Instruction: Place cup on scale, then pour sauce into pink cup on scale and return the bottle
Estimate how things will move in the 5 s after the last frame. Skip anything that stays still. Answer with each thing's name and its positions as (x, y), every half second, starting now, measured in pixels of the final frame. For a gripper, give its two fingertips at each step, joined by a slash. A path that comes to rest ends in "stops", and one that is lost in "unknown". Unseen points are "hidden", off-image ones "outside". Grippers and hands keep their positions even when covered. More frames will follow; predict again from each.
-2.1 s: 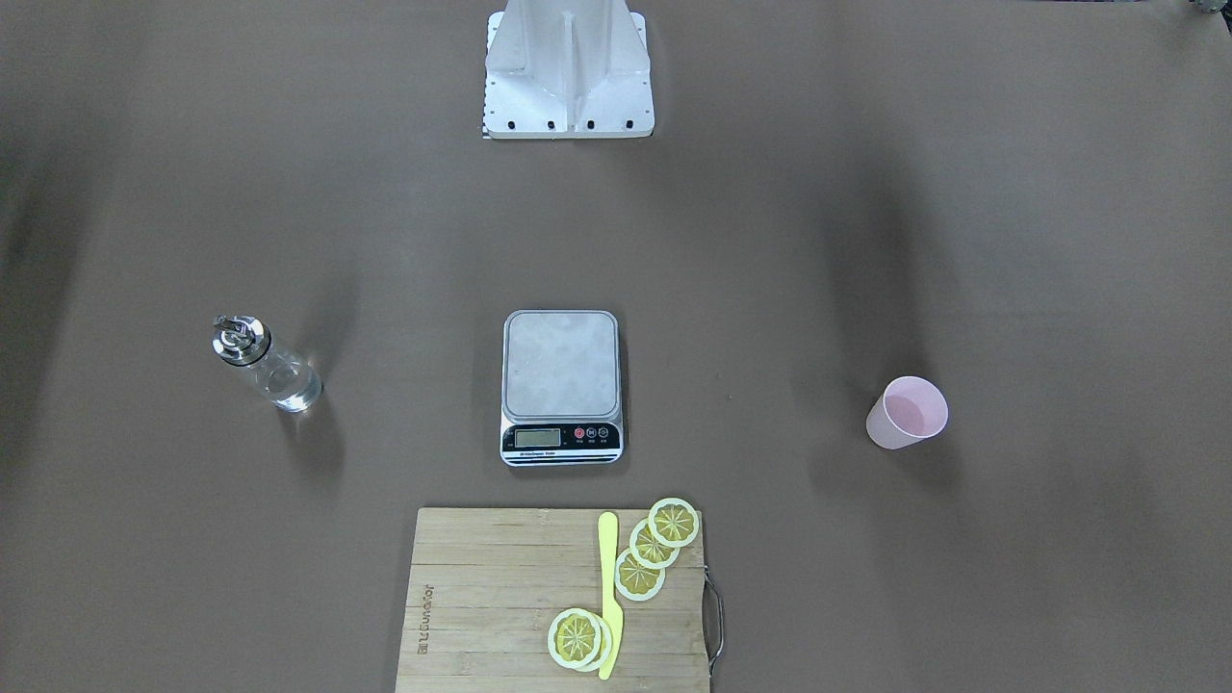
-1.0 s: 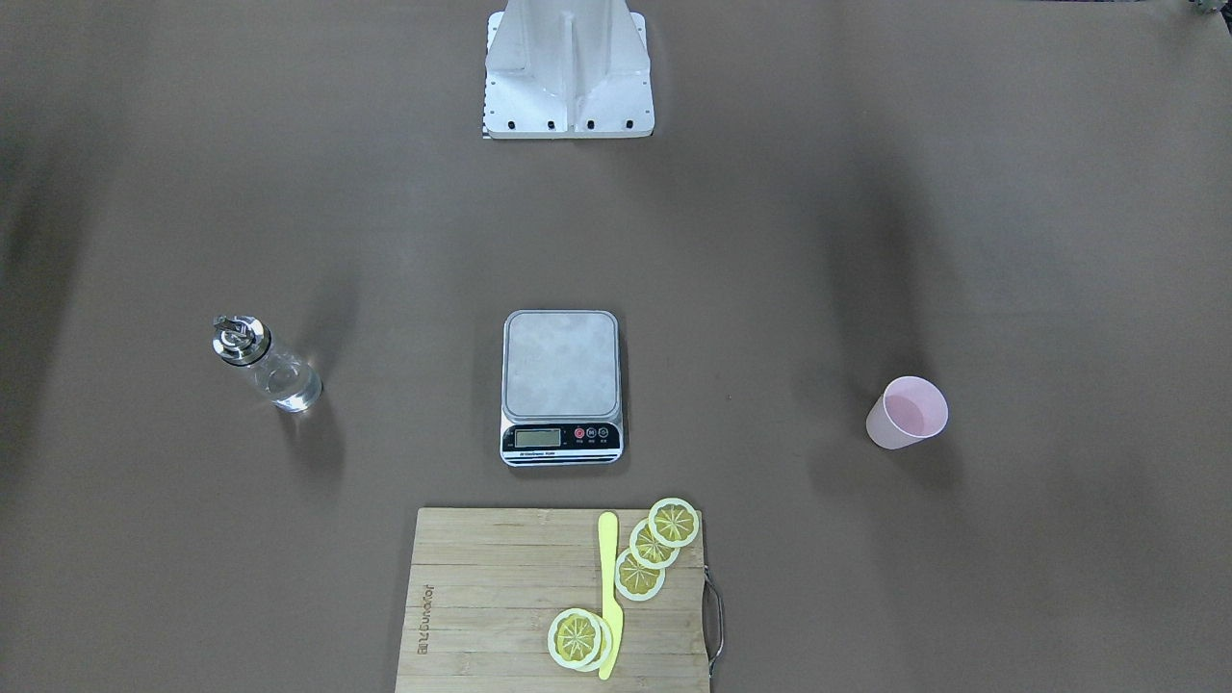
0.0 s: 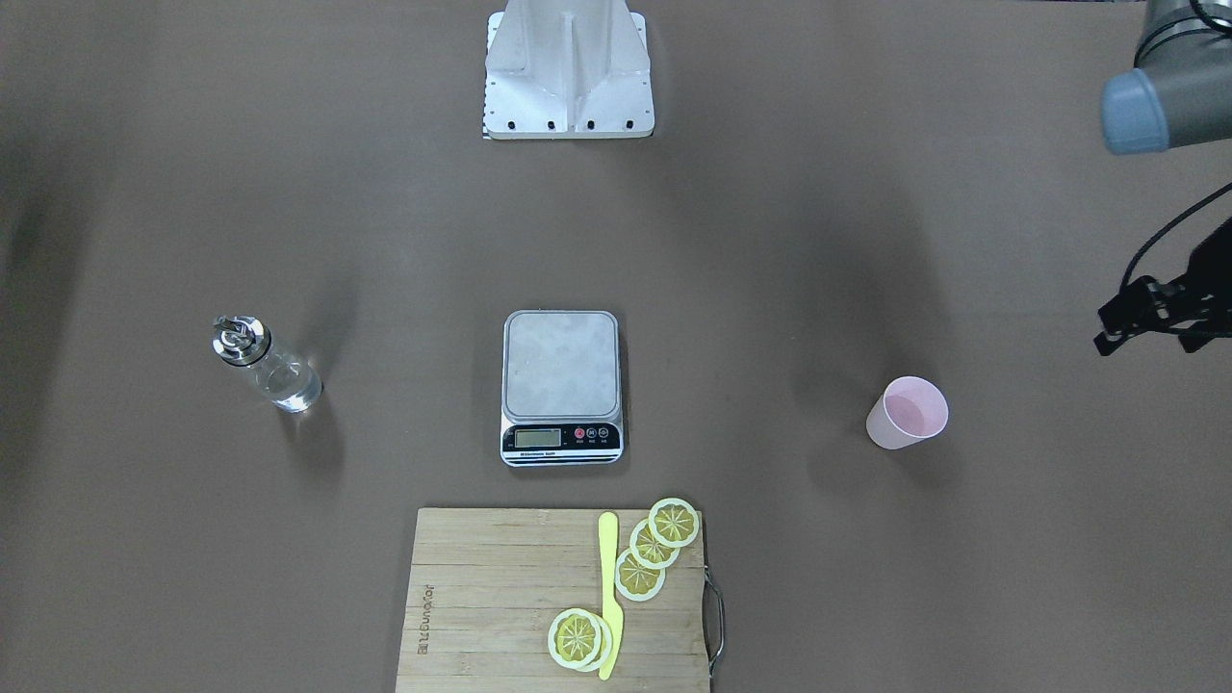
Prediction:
pink plastic cup: (907, 412) (907, 412) (907, 412) (906, 413) (903, 417) (833, 404) (694, 370) (583, 344) (572, 342) (561, 341) (560, 341)
robot's left gripper: (1179, 347)/(1099, 349) (1040, 376)/(968, 383) (998, 391)/(929, 399) (978, 404)/(914, 411) (942, 406)/(906, 411) (919, 418)/(918, 418) (776, 378)/(774, 379) (602, 337)/(600, 339) (586, 329)/(584, 330) (590, 329)/(588, 330) (657, 310)/(605, 329)

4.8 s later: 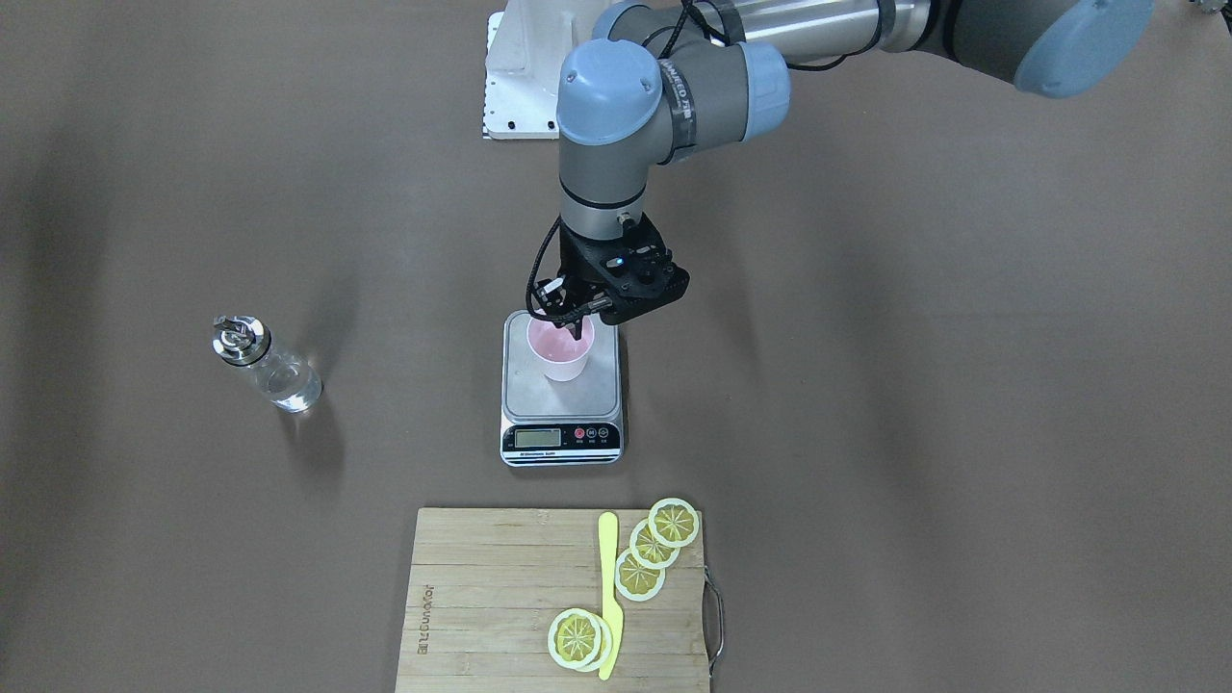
robot's left gripper: (608, 322)/(584, 332) (756, 299)/(686, 321) (899, 307)/(827, 330) (935, 312)/(865, 336) (943, 317)/(873, 342) (942, 318)/(873, 344) (943, 322)/(874, 348) stops
robot's right gripper: outside outside (56, 149)/outside (187, 195)/(101, 214) (255, 248)/(175, 259) (296, 309)/(220, 317) (312, 342)/(236, 348) (320, 355)/(244, 360) (318, 363)/(240, 368) (310, 371)/(230, 375) (319, 387)/(256, 391)

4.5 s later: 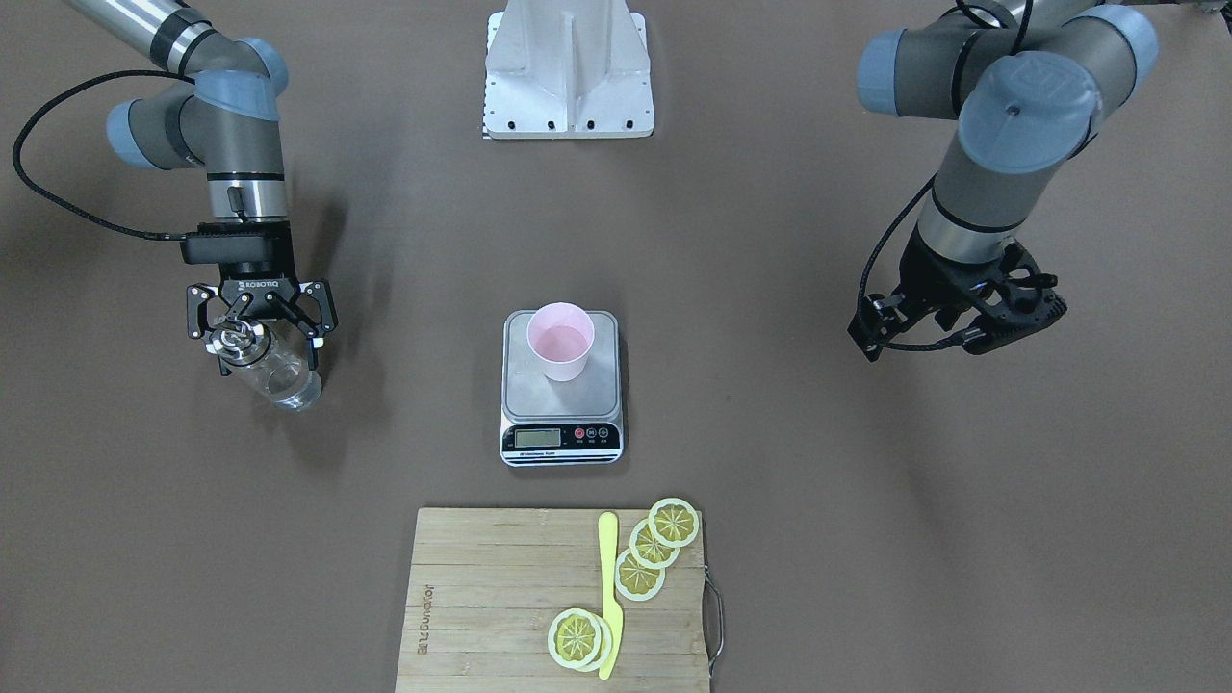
clear glass sauce bottle with metal spout: (268, 366) (271, 371) (275, 376) (300, 373) (350, 360) (400, 347) (416, 344) (410, 345) stops
robot's left gripper: (940, 326)/(871, 353) (941, 327)/(872, 354) (943, 327)/(875, 354) (951, 330)/(883, 357) (984, 339)/(915, 367) (1009, 345)/(939, 372) (1021, 361)/(951, 388) stops
robot's right gripper: (310, 371)/(231, 375) (318, 388)/(257, 392) (305, 402)/(244, 408) (330, 395)/(267, 398) (383, 356)/(347, 352) (416, 362)/(398, 354) (420, 376)/(411, 358) (406, 379)/(403, 356) (397, 377)/(395, 353) (400, 375)/(393, 350) (417, 381)/(394, 362)

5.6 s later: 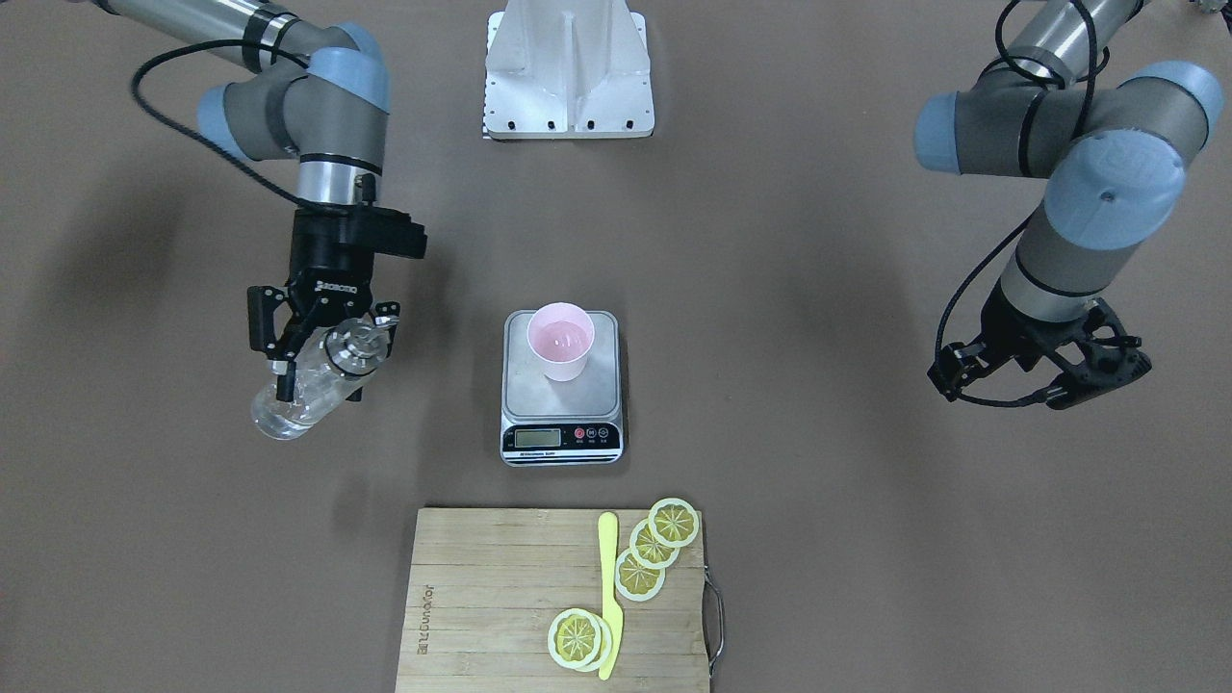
clear glass sauce bottle with metal spout: (321, 377) (207, 384) (156, 389) (150, 394) (147, 397) (149, 400) stops
robot's right gripper: (348, 404)/(288, 404) (223, 406)/(153, 414) (181, 409)/(122, 417) (178, 411)/(120, 420) (177, 415)/(120, 424) (179, 417)/(121, 426) (187, 413)/(117, 423) (188, 396)/(107, 408) (208, 326)/(132, 343) (155, 260)/(81, 285) (3, 266)/outside

